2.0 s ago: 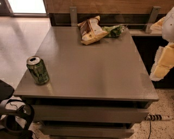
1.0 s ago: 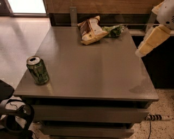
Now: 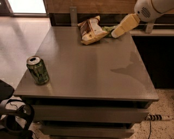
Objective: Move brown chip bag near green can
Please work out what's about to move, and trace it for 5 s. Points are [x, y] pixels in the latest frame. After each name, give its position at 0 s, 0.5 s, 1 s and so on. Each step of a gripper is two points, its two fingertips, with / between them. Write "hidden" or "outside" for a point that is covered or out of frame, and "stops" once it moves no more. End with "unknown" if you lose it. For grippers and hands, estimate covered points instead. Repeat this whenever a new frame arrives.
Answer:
robot gripper: [114, 36]/[115, 30] [108, 36]/[109, 30] [103, 32]/[105, 27] [98, 29]/[100, 23] [94, 29]/[96, 22] [89, 30]/[92, 23] [85, 33]/[89, 26] [81, 37]/[86, 28] [79, 38]/[86, 29] [78, 39]/[85, 29] [78, 38]/[83, 31]

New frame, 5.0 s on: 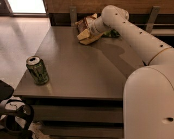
brown chip bag: [89, 29] [89, 29] [89, 29] [89, 29] [89, 29] [89, 26] [87, 21] [88, 15] [93, 10] [99, 8] [108, 8]
robot gripper: [78, 38]/[83, 31] [80, 37]/[83, 32] [80, 36]/[83, 33] [80, 36]/[83, 33] [80, 36]/[83, 33] [80, 33]/[82, 29] [79, 28]/[81, 24] [80, 22]/[82, 18] [84, 18]/[85, 14] [89, 15]/[91, 10] [98, 15]/[99, 11]

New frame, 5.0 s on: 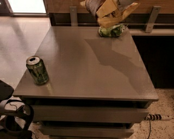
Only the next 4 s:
brown chip bag: [108, 8] [109, 21] [104, 37] [93, 44] [87, 49] [89, 53] [92, 55] [91, 55] [91, 54]
robot gripper: [98, 15]/[99, 11] [101, 28]/[102, 23] [100, 46]/[101, 40] [92, 53]/[93, 47] [87, 59]/[88, 53] [89, 64]/[90, 57] [92, 67]/[93, 61] [91, 66]/[92, 60] [91, 65]/[92, 59]

